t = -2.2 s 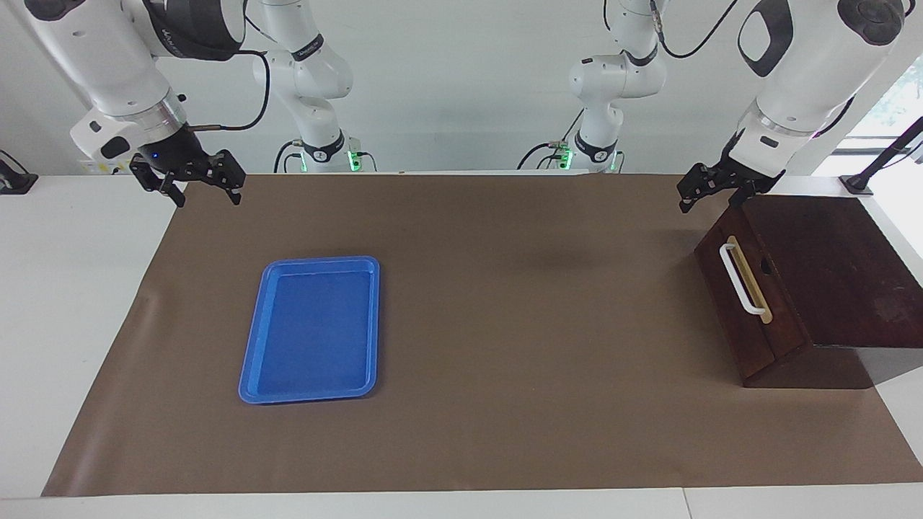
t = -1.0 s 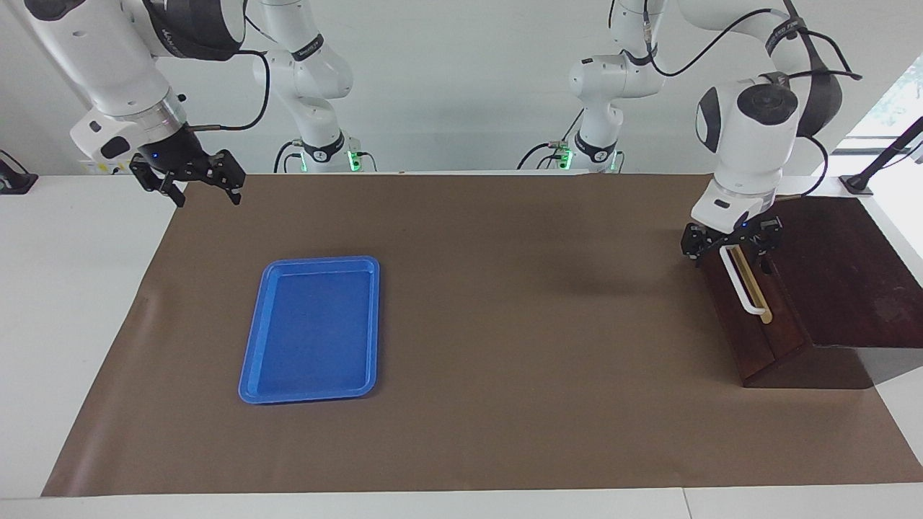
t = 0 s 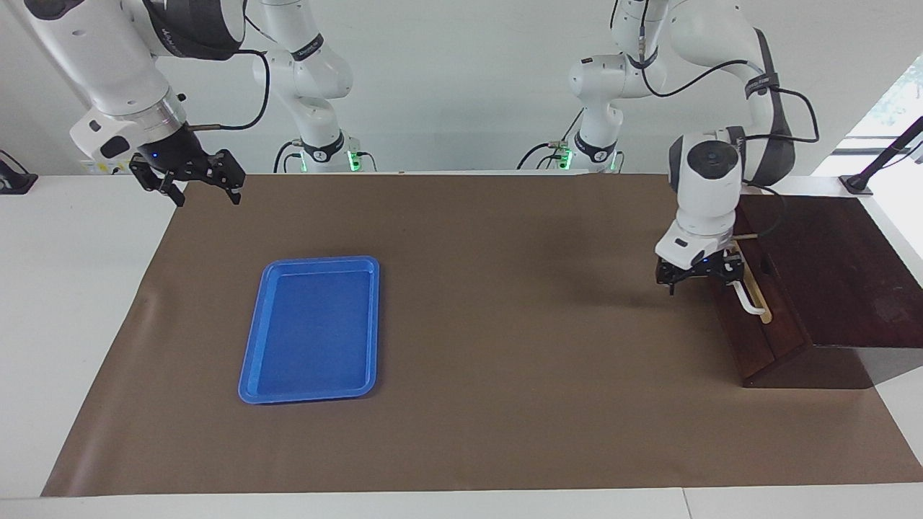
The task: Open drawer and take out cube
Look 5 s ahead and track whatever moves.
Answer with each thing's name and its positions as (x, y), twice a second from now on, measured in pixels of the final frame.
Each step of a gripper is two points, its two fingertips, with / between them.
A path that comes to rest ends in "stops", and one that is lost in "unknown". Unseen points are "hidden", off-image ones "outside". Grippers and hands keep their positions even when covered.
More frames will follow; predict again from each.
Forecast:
wooden drawer with white handle: (808, 285) (808, 285) (808, 285) (783, 285) (742, 284) stops
robot's left gripper: (672, 292)/(718, 290) (670, 290)/(717, 287) (704, 290)/(752, 288) (674, 301)/(719, 296) (621, 299)/(664, 294) (639, 276)/(684, 264) (751, 255)/(759, 224) (741, 266)/(723, 231) (735, 270)/(712, 238) (724, 263)/(717, 254) (729, 248)/(728, 247)
robot's right gripper: (183, 203)/(236, 201) (183, 203)/(236, 201) (183, 203)/(236, 201) (183, 203)/(236, 201) (185, 203)/(237, 201) (182, 202)/(234, 200) (163, 200)/(214, 200) (184, 199)/(237, 196) (206, 196)/(258, 191) (213, 192)/(265, 189) (246, 190)/(292, 199)

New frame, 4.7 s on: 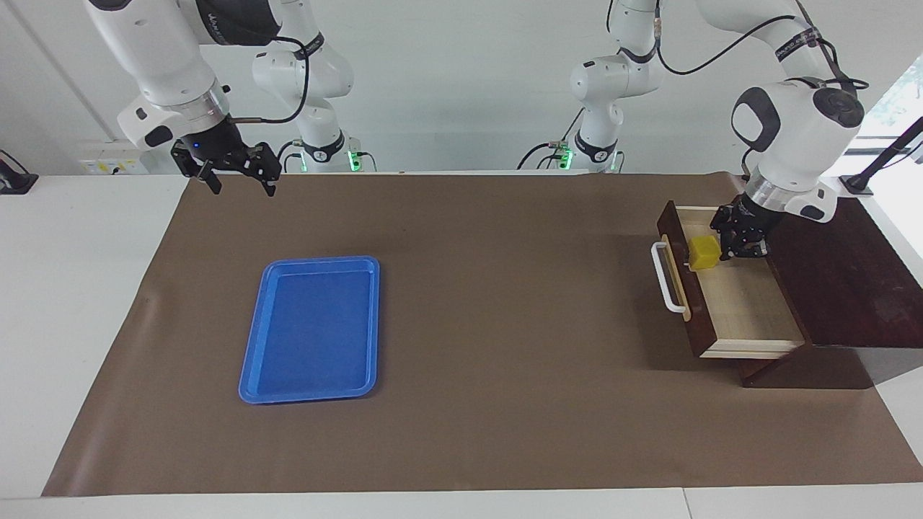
yellow cube: (704, 252) (704, 252) (704, 252) (705, 254) (712, 235) (636, 226) (561, 222) (525, 218) (511, 220) stops
robot's left gripper: (725, 258)/(724, 257) (728, 251)/(724, 244) (728, 269)/(709, 235) (721, 272)/(703, 240) (736, 249)/(724, 228) (650, 238)/(637, 217) (564, 231)/(553, 212) (535, 227)/(524, 208) (521, 232)/(511, 214) stops
robot's right gripper: (219, 190)/(269, 192) (267, 190)/(309, 204) (332, 202)/(362, 226) (347, 203)/(373, 230) (379, 206)/(399, 237) (425, 203)/(441, 237) (449, 206)/(462, 241) (468, 213)/(480, 250) (490, 221)/(508, 255) (492, 218)/(514, 249) (490, 213)/(513, 243)

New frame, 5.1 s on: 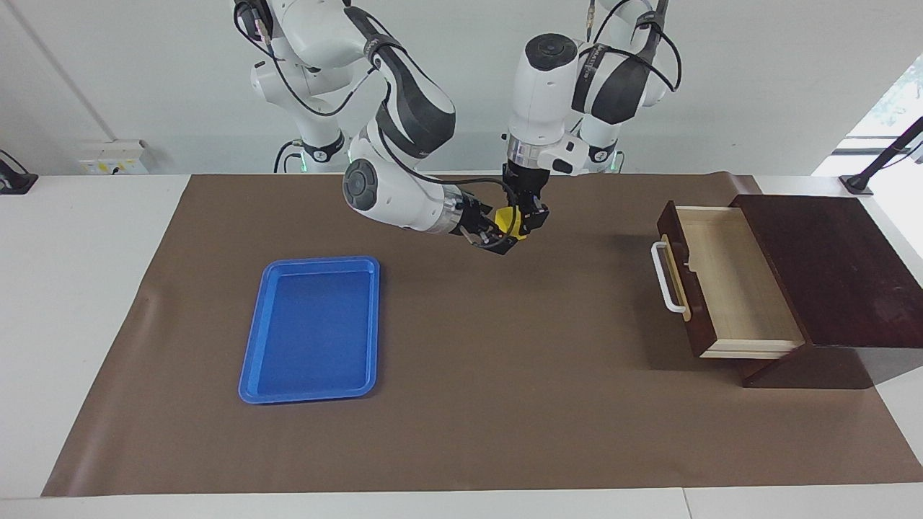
yellow cube: (511, 222) (511, 223) (511, 222) (511, 222) (510, 222) (508, 221) (509, 222) (502, 227) (445, 264) (375, 297) (330, 304)
wooden drawer with white handle: (741, 284) (741, 284) (741, 284) (741, 284) (741, 284) (741, 284) (741, 284) (741, 284) (747, 284) (785, 284) (808, 285)
robot's left gripper: (524, 234)/(513, 216) (524, 234)/(513, 216) (525, 234)/(513, 216) (525, 234)/(513, 217) (524, 234)/(513, 216) (522, 234)/(511, 216) (536, 240)/(519, 212) (619, 269)/(601, 234) (692, 290)/(678, 255) (740, 287)/(729, 253) (753, 280)/(746, 246)
robot's right gripper: (490, 212)/(513, 242) (492, 217)/(512, 247) (498, 211)/(520, 240) (497, 211)/(518, 240) (498, 215)/(517, 240) (502, 221)/(515, 239) (502, 222)/(514, 239) (498, 225)/(510, 243) (445, 260)/(451, 281) (377, 293)/(376, 316) (332, 300)/(333, 320)

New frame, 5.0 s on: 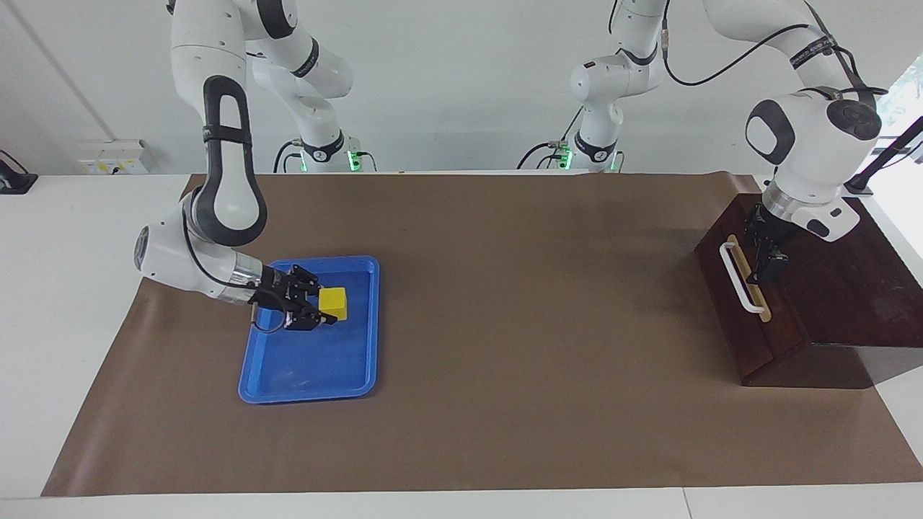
yellow cube: (332, 304) (312, 307) stops
robot's left gripper: (754, 281)/(746, 247) (710, 248)/(716, 213) (676, 211)/(713, 193) (671, 210)/(713, 198) (678, 202)/(722, 193) stops
robot's right gripper: (335, 300)/(336, 320) (315, 302)/(314, 322) (318, 301)/(316, 321) (317, 293)/(316, 324) (323, 284)/(324, 317) (328, 238)/(330, 272) (300, 196)/(309, 226) (263, 187)/(299, 201) (200, 193)/(255, 190) (182, 192)/(235, 188) (186, 194)/(240, 191)

